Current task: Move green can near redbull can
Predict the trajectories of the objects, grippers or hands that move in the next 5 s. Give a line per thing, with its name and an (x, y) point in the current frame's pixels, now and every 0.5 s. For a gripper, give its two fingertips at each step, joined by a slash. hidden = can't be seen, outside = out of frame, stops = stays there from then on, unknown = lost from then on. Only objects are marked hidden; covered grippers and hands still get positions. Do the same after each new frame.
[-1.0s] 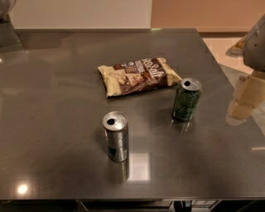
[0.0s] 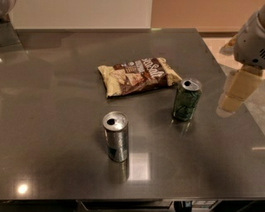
green can: (187, 100) (187, 100) (187, 100) (187, 100) (187, 100) (186, 99) (178, 102) (167, 109) (156, 123) (150, 131) (148, 134)
robot gripper: (224, 113)/(222, 51) (211, 110)/(211, 55) (199, 106)/(200, 58) (194, 108)/(195, 65) (191, 108)/(192, 72) (188, 103)/(188, 80) (181, 106)/(180, 82) (171, 114)/(167, 88) (161, 128)/(154, 100) (156, 138)/(148, 109) (154, 141)/(146, 112)

